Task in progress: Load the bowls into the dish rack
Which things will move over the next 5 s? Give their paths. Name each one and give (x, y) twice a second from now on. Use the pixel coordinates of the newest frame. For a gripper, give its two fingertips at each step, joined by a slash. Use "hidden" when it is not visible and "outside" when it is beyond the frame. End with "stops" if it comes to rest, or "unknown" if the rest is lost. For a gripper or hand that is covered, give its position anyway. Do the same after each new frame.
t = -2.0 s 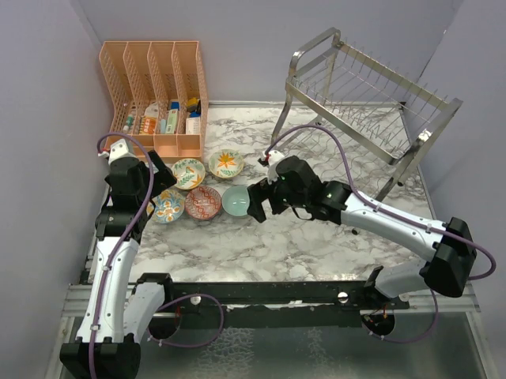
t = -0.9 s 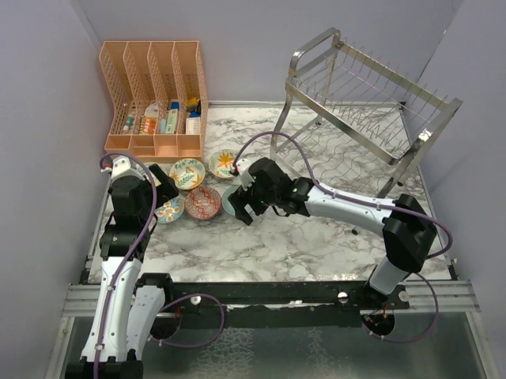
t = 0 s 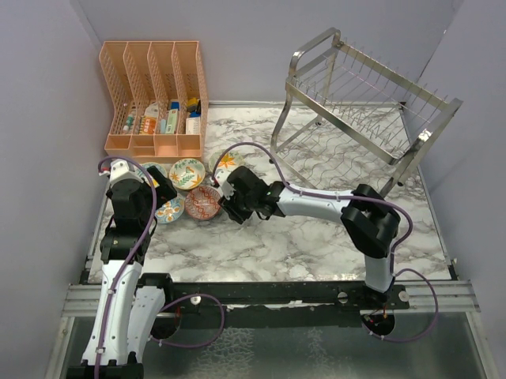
pale green bowl: hidden hidden hidden (236, 218) (244, 194) (259, 175) (270, 164) (285, 156) (296, 137) (304, 124) (308, 118)
robot's right gripper: (231, 218)/(236, 211) (232, 208)/(232, 207) (236, 218)/(237, 217) (229, 223)/(230, 223) (242, 186)/(243, 186) (258, 171)/(258, 171) (272, 156)/(272, 157) (288, 149)/(289, 149) (298, 131)/(298, 131) (308, 115)/(309, 115) (311, 111)/(311, 112)

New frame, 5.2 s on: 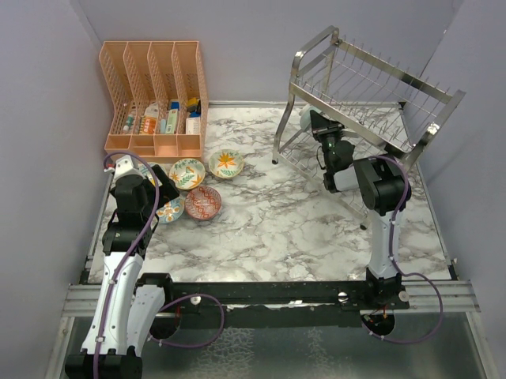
pale green bowl: (309, 118) (312, 116) (317, 118) (319, 121) stops
robot's left gripper: (145, 195)/(172, 181) (146, 195)/(172, 181) (146, 195)/(172, 182) (146, 195)/(172, 182) (146, 195)/(172, 182) (146, 195)/(172, 182) (145, 194)/(172, 181) (144, 193)/(171, 180) (144, 193)/(170, 180) (143, 193)/(170, 180) (134, 201)/(160, 184)
robot's right gripper: (313, 111)/(313, 112) (313, 108)/(314, 109) (318, 111)/(318, 111) (317, 115)/(318, 116) (317, 116)/(319, 121) (315, 116)/(318, 121) (306, 124)/(308, 129) (291, 142)/(293, 144) (278, 170)/(281, 171) (252, 192)/(260, 188) (213, 207)/(224, 194)

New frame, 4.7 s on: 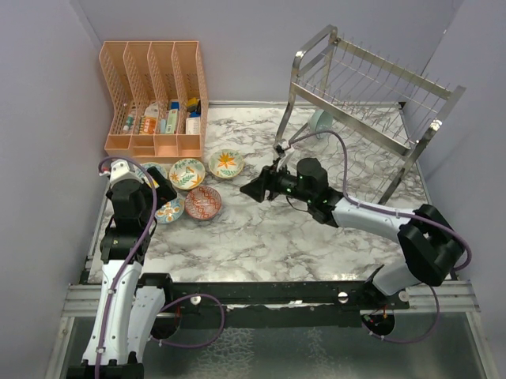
red and blue patterned bowl: (203, 203) (203, 203) (203, 203) hidden hidden (232, 209) (257, 206) (271, 186) (284, 170) (297, 155) (309, 148)
robot's left gripper: (141, 195)/(168, 181) (128, 204)/(154, 186) stops
robot's right gripper: (241, 189)/(250, 183) (203, 215)/(212, 200) (195, 224)/(202, 207) (200, 226)/(205, 212) (201, 215)/(202, 214) (215, 223)/(215, 222) (249, 208)/(250, 207) (266, 182)/(266, 182) (287, 160)/(288, 160) (297, 147)/(297, 147) (312, 135)/(312, 136)

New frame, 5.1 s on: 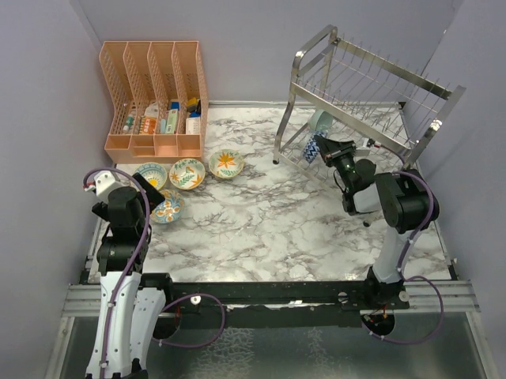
red and blue patterned bowl: (313, 147) (323, 133) (327, 129) stops
robot's right gripper: (317, 136)/(317, 137) (328, 122)/(328, 123) (335, 119)/(335, 120) (338, 119)/(338, 120) (337, 113)/(337, 114) (336, 120)/(335, 121) (336, 118)/(335, 123) (335, 115)/(335, 121) (334, 107)/(333, 112) (326, 109)/(323, 114) (314, 131)/(311, 137)

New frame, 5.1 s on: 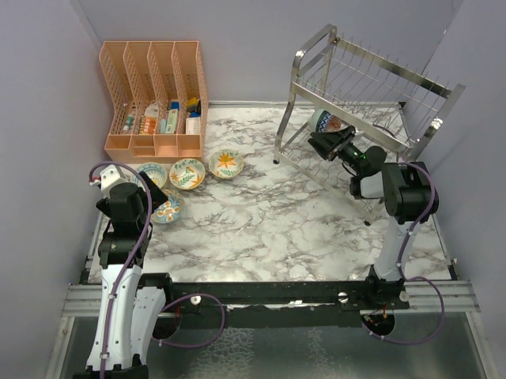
robot's right gripper: (312, 134)/(309, 139) (307, 151)/(306, 154) (294, 172)/(293, 173) (267, 205)/(269, 205) (234, 203)/(240, 199) (222, 178)/(236, 172) (215, 175)/(226, 162) (215, 185)/(223, 172) (218, 184)/(224, 175) (221, 174)/(221, 173) (230, 197)/(230, 196)

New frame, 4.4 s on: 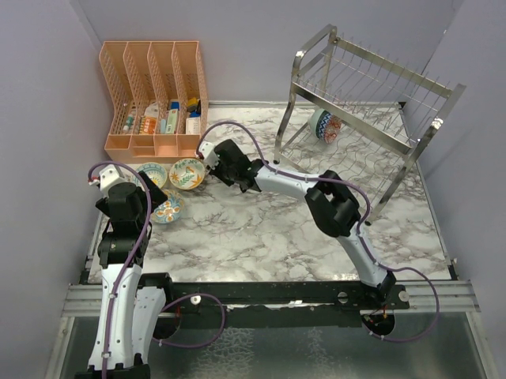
cream bowl with yellow flower: hidden hidden hidden (258, 198) (273, 178) (289, 160) (305, 147) (313, 141) (320, 134) (323, 126) (327, 122)
robot's right gripper: (220, 177)/(222, 175) (228, 190)/(229, 189) (238, 214)/(239, 213) (258, 198)/(259, 198) (276, 171)/(277, 171) (294, 155)/(294, 155) (311, 141)/(311, 142) (323, 135)/(323, 136) (327, 125)/(327, 126) (331, 119)/(331, 119) (339, 113)/(338, 114)

